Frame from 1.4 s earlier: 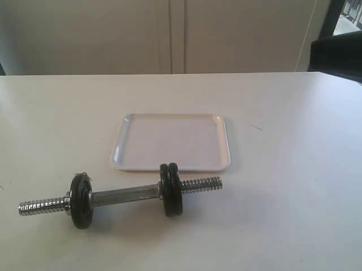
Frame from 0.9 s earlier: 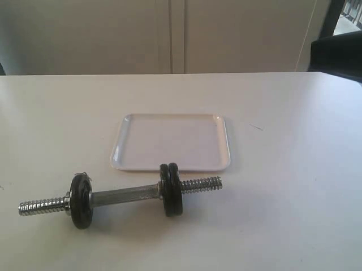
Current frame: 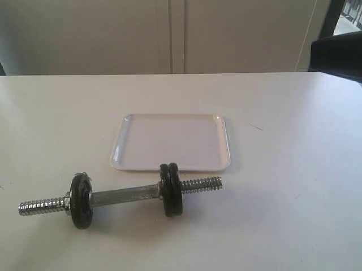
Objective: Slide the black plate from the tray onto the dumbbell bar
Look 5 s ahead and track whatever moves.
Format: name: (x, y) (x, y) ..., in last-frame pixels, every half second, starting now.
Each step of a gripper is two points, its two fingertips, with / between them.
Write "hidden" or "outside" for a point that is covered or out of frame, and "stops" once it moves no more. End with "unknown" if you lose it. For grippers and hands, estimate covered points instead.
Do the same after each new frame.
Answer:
robot's right gripper: (307, 54)/(307, 54) (307, 54)/(307, 54) (307, 54)/(307, 54) (307, 54)/(307, 54) outside outside outside outside outside outside outside

